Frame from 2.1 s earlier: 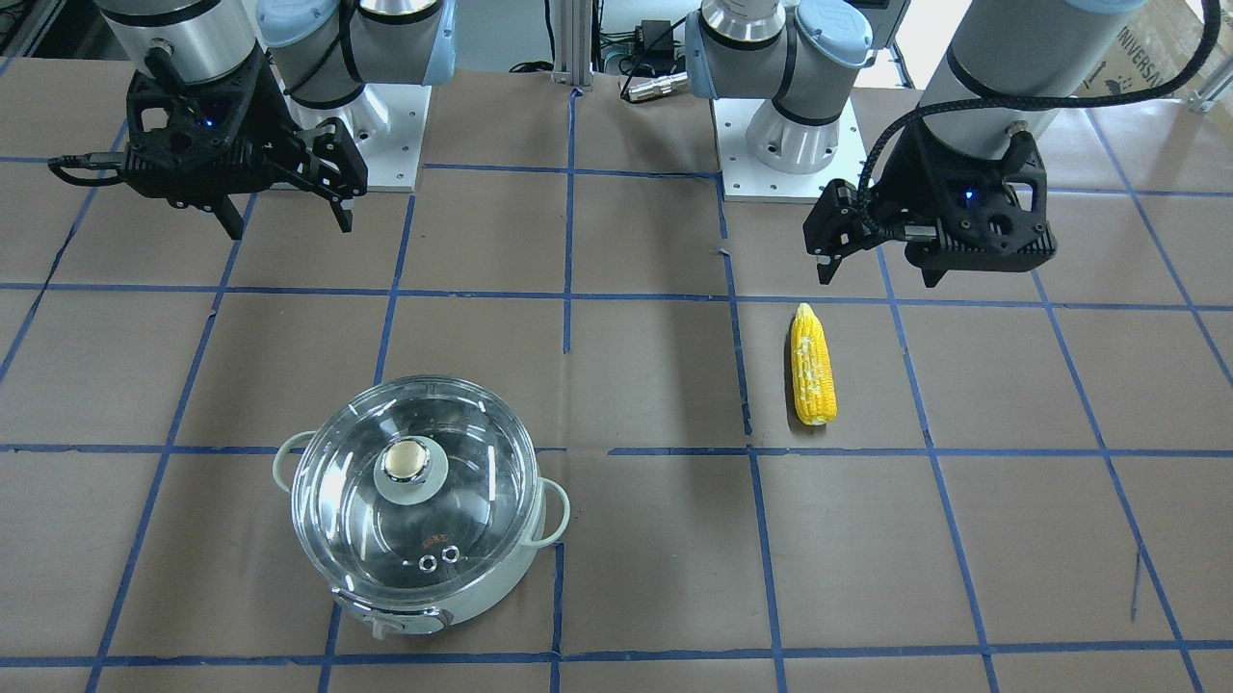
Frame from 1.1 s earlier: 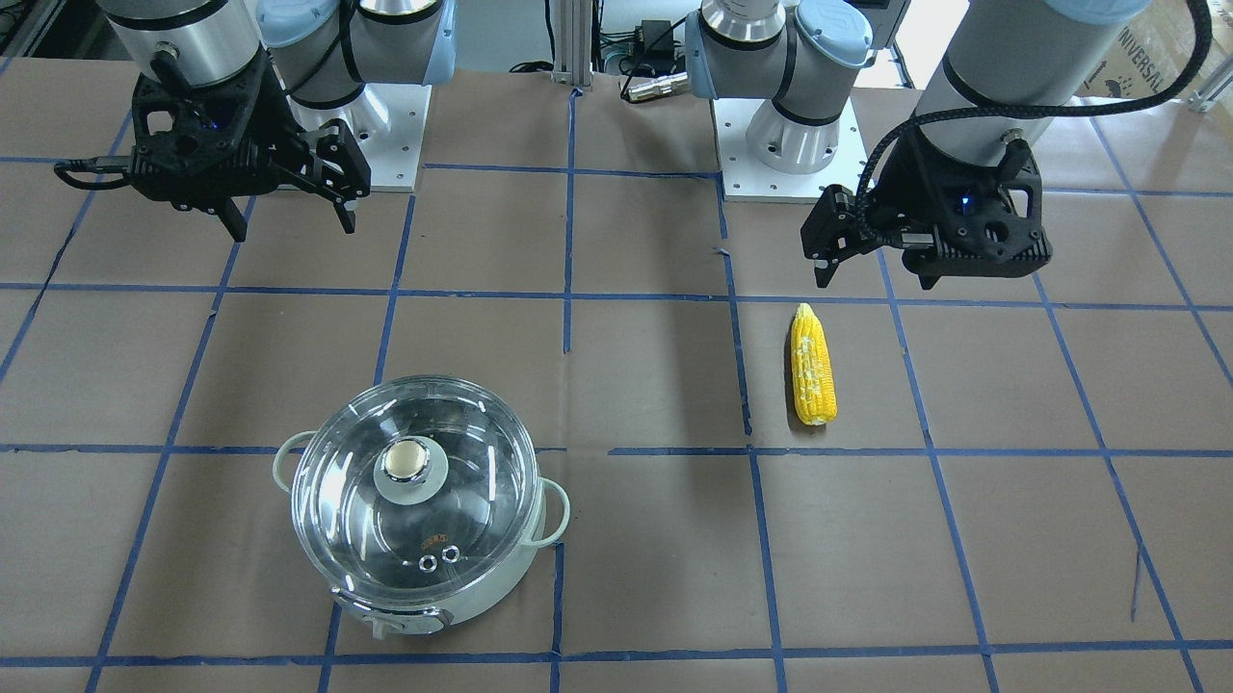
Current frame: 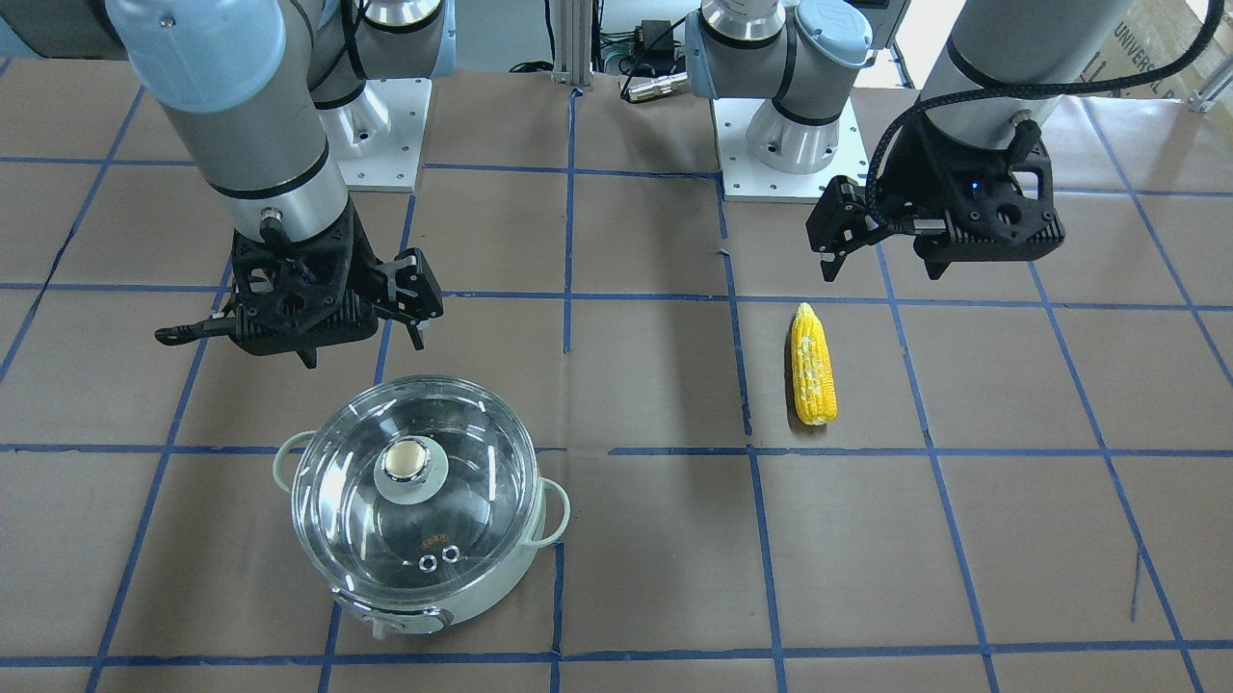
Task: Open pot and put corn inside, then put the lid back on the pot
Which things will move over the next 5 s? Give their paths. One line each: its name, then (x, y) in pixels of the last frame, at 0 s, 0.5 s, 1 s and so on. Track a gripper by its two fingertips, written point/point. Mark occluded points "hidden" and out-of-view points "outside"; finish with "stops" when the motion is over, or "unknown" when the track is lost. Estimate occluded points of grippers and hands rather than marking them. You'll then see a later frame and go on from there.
glass pot lid: (414, 485) (414, 485) (414, 485) (414, 485) (414, 485) (405, 468) (391, 439) (376, 411) (367, 359) (358, 304) (350, 249)
robot's left gripper: (929, 276)/(833, 279) (929, 285)/(834, 288) (922, 288)/(829, 291) (921, 289)/(828, 291) (920, 290)/(827, 293) (920, 290)/(826, 293) (922, 291)/(829, 292) (940, 307)/(854, 303) (897, 347)/(826, 343) (862, 376)/(799, 372) (846, 386)/(792, 382)
robot's right gripper: (419, 374)/(323, 391) (426, 414)/(330, 433) (440, 454)/(346, 474) (455, 476)/(372, 496) (452, 473)/(376, 491) (438, 470)/(391, 482) (416, 436)/(366, 448) (375, 299)/(322, 309) (366, 237)/(315, 245) (368, 223)/(319, 230) (367, 222)/(318, 230)

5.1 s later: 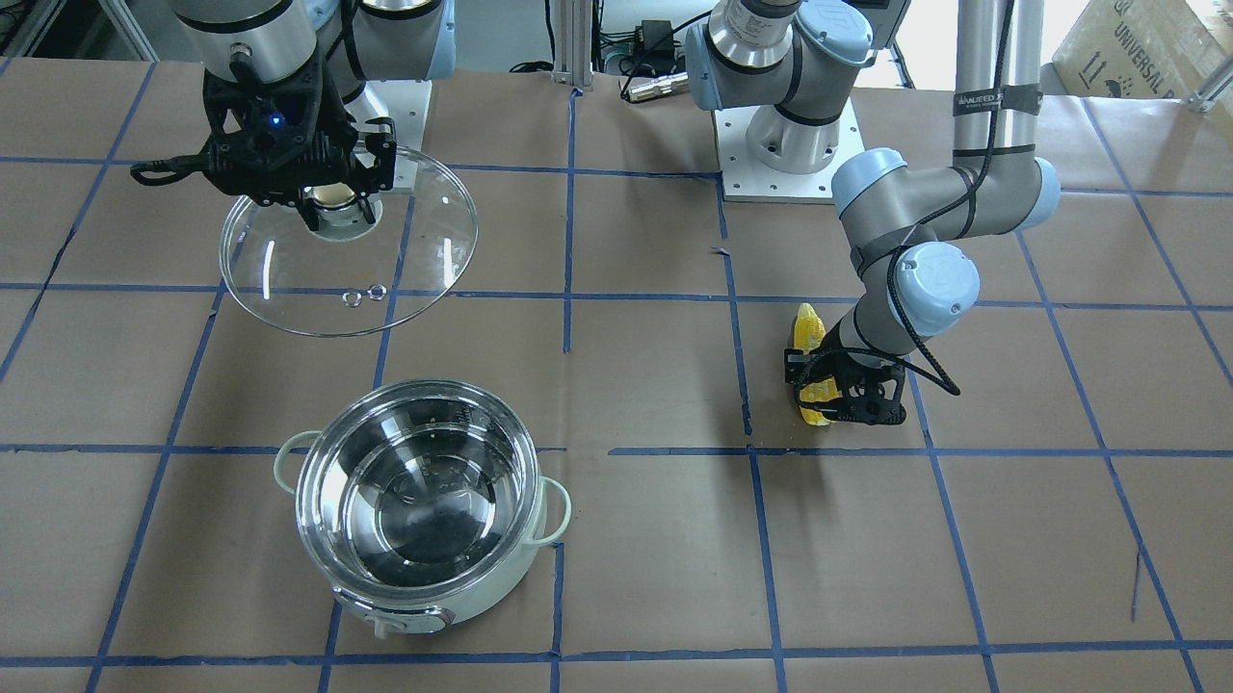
glass pot lid: (349, 239) (349, 239) (338, 235) (326, 231) (314, 228) (312, 227) (312, 227) (312, 237) (345, 321) (377, 405) (392, 433)
yellow corn cob: (813, 366) (804, 368) (720, 395) (627, 424) (534, 454) (484, 484) (440, 514) (412, 510) stops
robot's left gripper: (839, 387)/(794, 384) (803, 389)/(782, 387) (722, 390)/(701, 390) (630, 408)/(606, 408) (536, 466)/(509, 465) (465, 513)/(437, 511) (476, 509)/(412, 504) (563, 471)/(472, 465) (737, 412)/(641, 406) (852, 285)/(761, 282) (878, 237)/(786, 238)
robot's right gripper: (367, 223)/(317, 230) (367, 223)/(317, 230) (351, 226)/(301, 232) (324, 224)/(275, 229) (330, 214)/(283, 218) (329, 213)/(282, 217) (328, 214)/(281, 218) (330, 220)/(283, 225) (350, 298)/(299, 306) (395, 389)/(343, 401) (410, 448)/(360, 460)

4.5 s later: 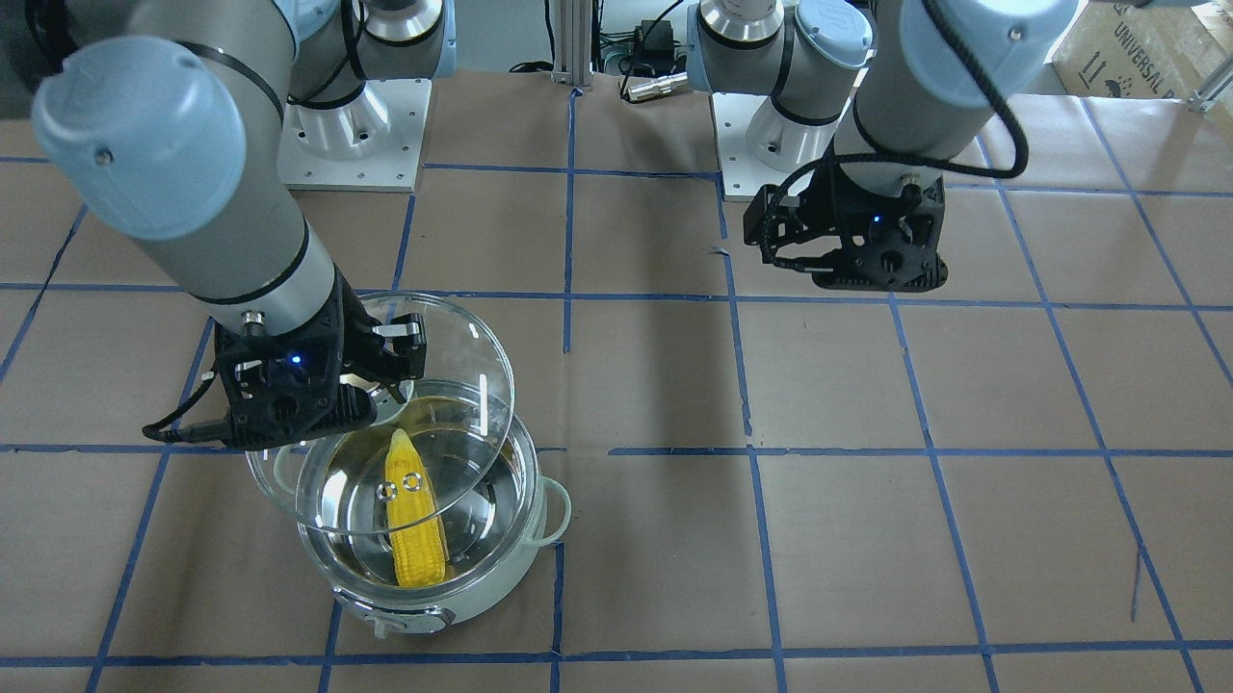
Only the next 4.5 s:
glass pot lid: (380, 412) (393, 434) (406, 457) (414, 471) (413, 479) (408, 487) stops
robot's left gripper: (855, 275)/(764, 273) (878, 239)/(787, 240) (892, 254)/(798, 257) stops
robot's right gripper: (397, 396)/(345, 407) (412, 451)/(362, 462) (433, 457)/(384, 469) (437, 463)/(390, 475) (435, 471)/(389, 483) (428, 482)/(381, 494) (447, 481)/(355, 499) (424, 375)/(325, 390) (401, 272)/(299, 281) (407, 253)/(308, 261)

